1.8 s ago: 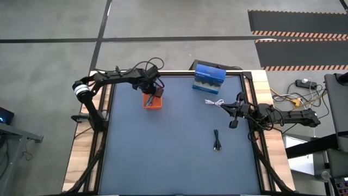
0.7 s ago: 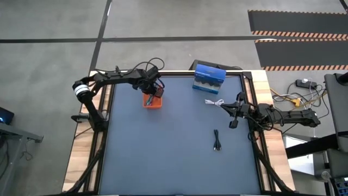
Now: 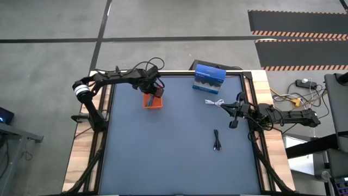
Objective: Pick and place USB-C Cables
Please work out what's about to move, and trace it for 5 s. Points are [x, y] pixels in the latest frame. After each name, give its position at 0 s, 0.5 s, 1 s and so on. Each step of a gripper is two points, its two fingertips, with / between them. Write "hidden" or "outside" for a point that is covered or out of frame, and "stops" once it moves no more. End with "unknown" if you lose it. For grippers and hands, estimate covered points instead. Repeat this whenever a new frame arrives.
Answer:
left gripper: [153, 97]/[148, 95] [154, 93]/[150, 91] [159, 91]/[157, 89] [157, 96]/[155, 94] [157, 93]/[155, 91] [156, 93]/[154, 91] [155, 95]/[153, 93] [154, 96]/[152, 94] [153, 97]/[152, 96] [154, 98]/[153, 96] [155, 93]/[153, 91]
right gripper: [220, 106]/[221, 105] [220, 106]/[221, 105] [225, 99]/[225, 97] [227, 97]/[227, 96] [223, 95]/[224, 94] [221, 93]/[222, 91] stops

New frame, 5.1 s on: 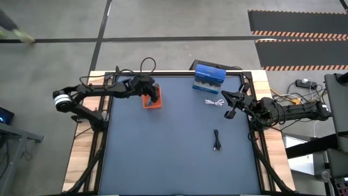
left gripper: [155, 92]/[153, 90] [155, 96]/[153, 94] [154, 98]/[152, 96] [154, 97]/[152, 96] [156, 93]/[155, 92] [160, 89]/[159, 88] stops
right gripper: [221, 92]/[222, 90] [221, 92]/[222, 90] [221, 91]/[222, 90] [221, 91]/[222, 90] [220, 93]/[221, 91] [215, 98]/[215, 96] [202, 116]/[202, 114] [215, 126]/[215, 124] [218, 136]/[213, 132] [221, 139]/[212, 134] [220, 139]/[214, 136]

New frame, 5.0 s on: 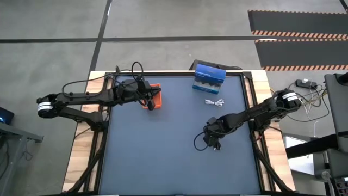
black bundled cable: [217, 140] [214, 132] [207, 124] [188, 114] [189, 110] stops
left gripper: [162, 90]/[161, 88] [162, 90]/[161, 89] [162, 91]/[162, 89] [167, 93]/[167, 91] [173, 99]/[173, 97] [179, 104]/[179, 102] [183, 107]/[182, 103] [186, 109]/[185, 103] [188, 110]/[188, 105] [191, 111]/[190, 107] [193, 111]/[193, 109]
right gripper: [220, 139]/[214, 136] [216, 132]/[212, 129] [207, 123]/[205, 122] [184, 112]/[184, 110] [188, 107]/[188, 105] stops

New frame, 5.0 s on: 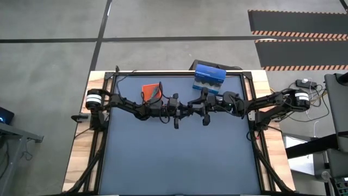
black bundled cable: [189, 109] [184, 106] [177, 103] [164, 101] [151, 99] [148, 96] [150, 94] [151, 96] [151, 98] stops
left gripper: [193, 111]/[193, 109] [187, 107]/[186, 105] [178, 104]/[176, 102] [165, 102]/[163, 100] [152, 100]/[150, 99] [149, 97]/[147, 96] [151, 96]/[149, 94] [152, 97]/[150, 95] [151, 99]/[149, 97] stops
right gripper: [188, 106]/[188, 103] [193, 104]/[194, 98] [197, 102]/[198, 94] stops

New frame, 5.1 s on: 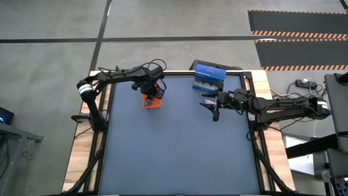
left gripper: [151, 100]/[149, 98] [153, 100]/[147, 96] [152, 97]/[146, 94] [153, 99]/[150, 96] [150, 102]/[147, 100] [150, 103]/[147, 102] [150, 104]/[148, 102] [151, 104]/[148, 102] [155, 101]/[153, 100] [166, 102]/[165, 100] [164, 101]/[164, 99]
right gripper: [199, 103]/[201, 95] [199, 103]/[201, 95] [199, 103]/[201, 95] [199, 104]/[201, 95] [199, 104]/[201, 96] [199, 104]/[201, 96] [199, 104]/[201, 96] [199, 104]/[201, 96] [199, 104]/[201, 95] [201, 102]/[205, 95] [206, 104]/[210, 97]

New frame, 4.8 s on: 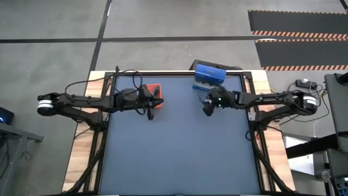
white bundled cable: hidden hidden hidden hidden hidden [196, 103] [191, 100] stops
left gripper: [164, 101]/[164, 100] [164, 100]/[164, 99] [163, 99]/[163, 97] [163, 99]/[163, 97] [163, 99]/[163, 97] [164, 97]/[164, 96] [166, 97]/[166, 95] [172, 100]/[171, 97] [178, 102]/[177, 100] [182, 105]/[182, 101] [183, 106]/[183, 101]
right gripper: [203, 103]/[208, 96] [209, 105]/[213, 98] [213, 105]/[216, 100] [213, 104]/[215, 100] [210, 103]/[211, 101] [195, 104]/[196, 102] [189, 102]/[189, 101] stops

